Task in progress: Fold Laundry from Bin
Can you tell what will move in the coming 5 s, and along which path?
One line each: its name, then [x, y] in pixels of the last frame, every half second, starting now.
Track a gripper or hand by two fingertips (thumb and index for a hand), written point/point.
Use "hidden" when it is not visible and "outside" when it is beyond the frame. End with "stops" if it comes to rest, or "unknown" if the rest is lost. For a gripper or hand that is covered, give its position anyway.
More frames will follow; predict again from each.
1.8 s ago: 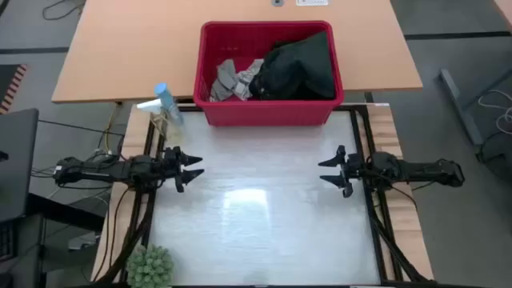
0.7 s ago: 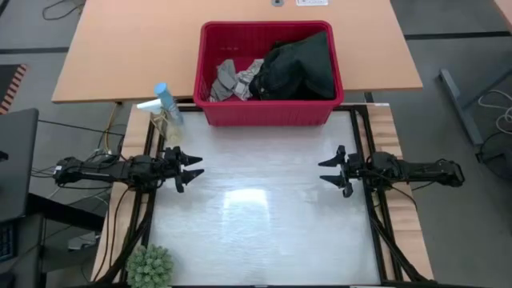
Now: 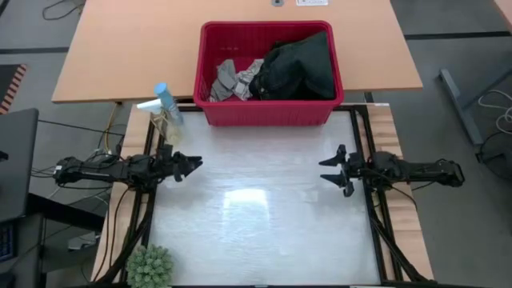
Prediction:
dark blue jeans: [294, 70] [294, 70] [294, 70] [294, 70] [294, 70] [294, 70] [295, 70] [295, 70] [297, 69] [294, 66] [261, 54]
human hand: outside outside outside outside outside outside [257, 257]/[240, 251] [263, 255]/[245, 250] [271, 252]/[251, 247] [267, 265]/[245, 259] outside
robot's left gripper: [201, 156]/[202, 160] [192, 143]/[195, 144] [191, 136]/[190, 138] [219, 101]/[225, 104] [254, 69]/[263, 70] [252, 65]/[261, 70] [255, 74]/[264, 77] [265, 92]/[272, 93] [280, 78]/[280, 78] [281, 49]/[281, 49] [259, 36]/[259, 36]
robot's right gripper: [321, 175]/[319, 163] [321, 155]/[323, 146] [329, 140]/[330, 134] [337, 128]/[338, 122] stops

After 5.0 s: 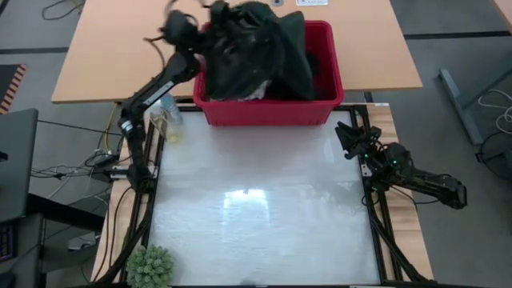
dark blue jeans: [261, 54] [251, 100] [241, 145] [238, 163] [238, 163] [241, 159] [242, 158] [242, 158] [242, 158] [250, 158] [255, 160]
light grey patterned cloth: [254, 86] [257, 83] [260, 80] [261, 79] [261, 79] [258, 75] [258, 74] [258, 74] [258, 74] [258, 81] [256, 87]
robot's left gripper: [259, 36]/[259, 36] [135, 173]/[135, 173] [225, 159]/[225, 159] [266, 107]/[266, 107] [263, 121]/[263, 121] [253, 124]/[253, 124] [249, 128]/[249, 130] [244, 115]/[251, 125] [243, 113]/[251, 122] [245, 112]/[251, 120] [247, 105]/[254, 113]
robot's right gripper: [334, 127]/[337, 123] [333, 128]/[336, 124] [326, 135]/[331, 131] [314, 135]/[317, 133] [299, 119]/[299, 118] [294, 104]/[294, 104] [300, 107]/[304, 105] [282, 119]/[290, 114] [278, 119]/[281, 118] [277, 109]/[278, 109] [289, 162]/[289, 162]

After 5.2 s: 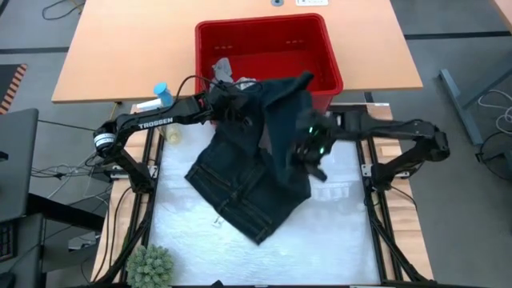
dark blue jeans: [255, 161] [260, 166] [266, 182] [264, 175] [264, 172] [263, 172] [264, 172] [267, 172] [269, 174] [245, 176] [244, 179]
robot's left gripper: [248, 108]/[255, 116] [245, 149]/[250, 157] [246, 178]/[251, 188] [228, 195]/[235, 205] [196, 169]/[206, 175] [198, 160]/[207, 164] [204, 163]/[211, 167] [217, 175]/[220, 177] [226, 175]/[226, 176] [209, 185]/[209, 185] [210, 205]/[210, 205]
robot's right gripper: [290, 188]/[290, 188] [303, 223]/[302, 222] [309, 255]/[308, 254] [315, 213]/[316, 207] [322, 195]/[324, 186] [318, 198]/[320, 189] [313, 200]/[315, 191] [309, 198]/[311, 189] [294, 181]/[296, 172] [274, 136]/[276, 125] [249, 120]/[249, 107]

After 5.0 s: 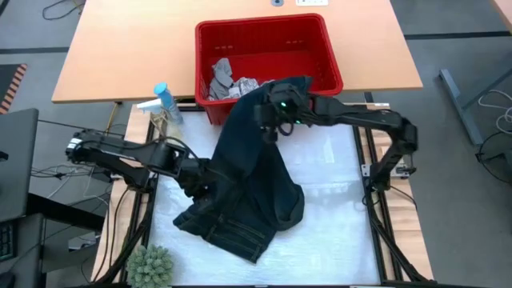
dark blue jeans: [244, 179] [242, 181] [241, 182] [238, 184] [235, 186] [234, 185] [230, 148] [240, 152] [244, 202] [242, 214] [250, 103]
robot's left gripper: [210, 205]/[210, 205] [207, 210]/[207, 210] [205, 214]/[205, 214] [198, 217]/[198, 217] [193, 219]/[193, 219] [187, 206]/[187, 206] [191, 126]/[191, 126] [197, 155]/[197, 156] [189, 218]/[189, 218] [207, 188]/[207, 188] [208, 29]/[208, 29]
robot's right gripper: [249, 120]/[249, 107] [234, 122]/[229, 112] [234, 124]/[228, 115] [225, 127]/[220, 121] [225, 133]/[220, 128] [232, 111]/[232, 110] [280, 62]/[280, 62] [293, 134]/[293, 133] [303, 230]/[302, 230] [300, 200]/[300, 199] [334, 51]/[334, 51]

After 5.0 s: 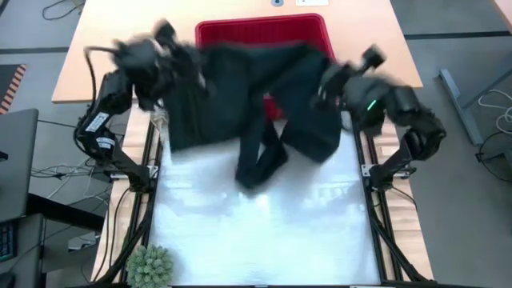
dark blue jeans: [250, 103] [258, 127] [260, 186] [253, 197] [254, 196] [254, 196] [254, 196] [260, 194] [268, 191] [270, 186] [270, 184]
robot's left gripper: [208, 29]/[208, 29] [212, 135]/[212, 135] [203, 232]/[203, 232] [194, 251]/[194, 251] [199, 247]/[199, 248] [199, 247]/[199, 247] [199, 246]/[199, 247] [199, 246]/[199, 246] [199, 238]/[199, 239] [200, 234]/[200, 235] [204, 241]/[204, 242]
robot's right gripper: [334, 51]/[334, 51] [316, 120]/[316, 120] [300, 215]/[300, 215] [298, 194]/[299, 186] [275, 145]/[277, 132] [267, 151]/[268, 139] [267, 159]/[267, 148] [278, 146]/[278, 145] [315, 115]/[315, 114] [350, 86]/[351, 86] [366, 69]/[367, 69]

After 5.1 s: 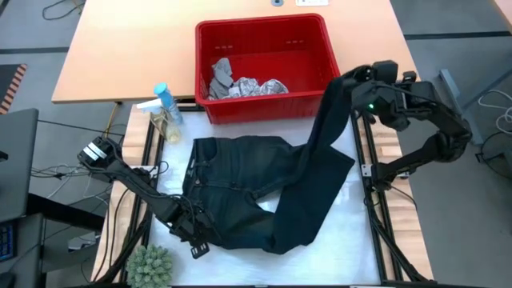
dark blue jeans: [270, 184] [270, 183] [269, 184] [268, 185] [267, 186] [262, 185] [260, 185] [261, 186] stops
robot's left gripper: [204, 240]/[204, 241] [212, 237]/[212, 238] [218, 219]/[219, 221] [209, 221]/[211, 228] [219, 170]/[223, 174] [208, 175]/[209, 175] [195, 178]/[195, 178] [196, 181]/[196, 181] stops
robot's right gripper: [371, 64]/[373, 64] [370, 60]/[371, 60] [355, 70]/[356, 69] [356, 69]/[357, 68] [354, 70]/[355, 69] [351, 73]/[352, 72] [352, 84]/[353, 83] [360, 76]/[368, 65] [349, 98]/[355, 83] [336, 122]/[341, 110] [354, 129]/[356, 116]

